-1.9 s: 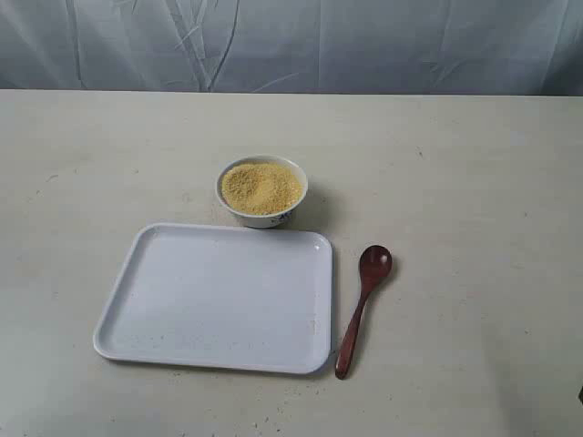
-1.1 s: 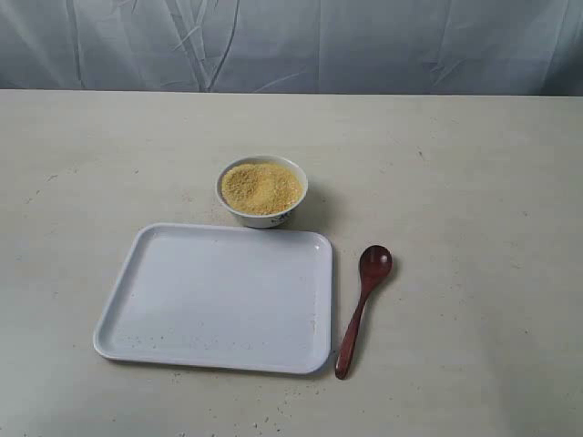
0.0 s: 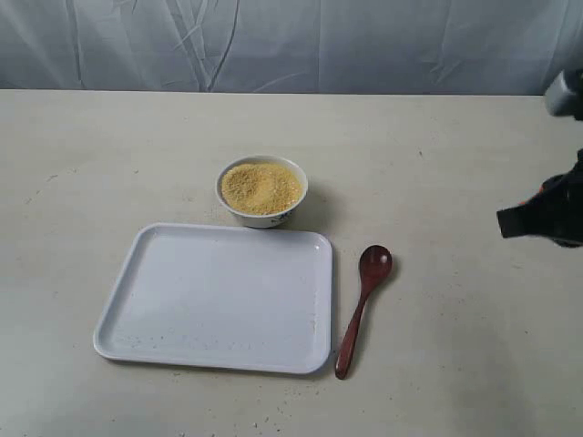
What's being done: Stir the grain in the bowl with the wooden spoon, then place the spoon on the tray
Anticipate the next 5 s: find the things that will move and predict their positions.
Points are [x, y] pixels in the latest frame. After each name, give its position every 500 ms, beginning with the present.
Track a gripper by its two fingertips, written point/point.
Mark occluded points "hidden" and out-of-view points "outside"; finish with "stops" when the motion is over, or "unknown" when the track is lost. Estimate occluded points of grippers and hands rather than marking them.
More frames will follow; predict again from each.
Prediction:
dark wooden spoon: [363, 306] [363, 306] [363, 306] [363, 306] [370, 281] [382, 240] [340, 204] [294, 178] [295, 186] stops
robot's right gripper: [519, 209]/[519, 209] [527, 268]/[527, 268] [364, 272]/[364, 272] [342, 298]/[377, 307] [356, 317]/[366, 320] [386, 256]/[397, 252] [331, 183]/[335, 175] [301, 185]/[303, 177] [292, 187]/[311, 154] [266, 161]/[312, 159] [304, 187]/[332, 217]

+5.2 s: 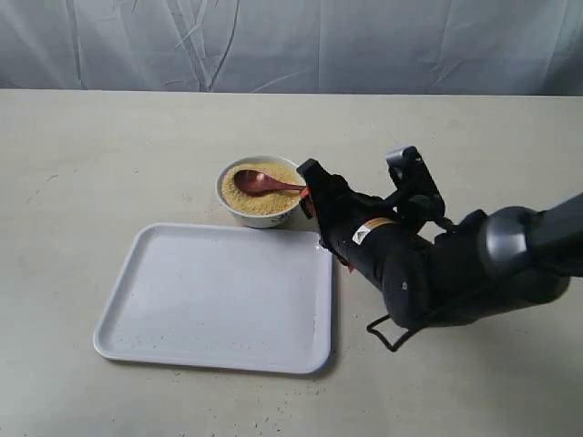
dark wooden spoon: [295, 188] [295, 184] [290, 158] [285, 132] [278, 120] [269, 116] [274, 150] [260, 110] [247, 148] [273, 111] [283, 138]
robot's right gripper: [307, 188]/[331, 219] [318, 162]/[336, 193] [328, 161]/[331, 167] [285, 89]/[292, 90] [271, 122]/[278, 121] [256, 88]/[264, 87] [268, 130]/[275, 129] [254, 87]/[261, 86] [246, 126]/[252, 125] [265, 76]/[272, 75] [276, 117]/[283, 116]

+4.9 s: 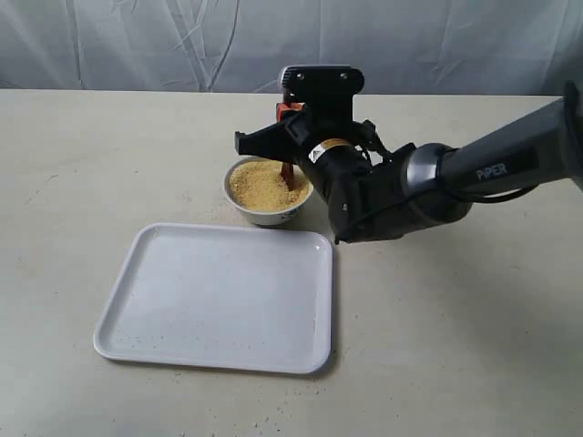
dark wooden spoon: [287, 139] [265, 133] [266, 106] [255, 184] [244, 262] [237, 310] stops
robot's right gripper: [282, 112]/[289, 111] [256, 106]/[263, 105] [248, 76]/[256, 73] [200, 247]/[205, 241] [194, 306]/[199, 286] [204, 258]/[216, 241] [403, 179]/[404, 178] outside outside outside outside

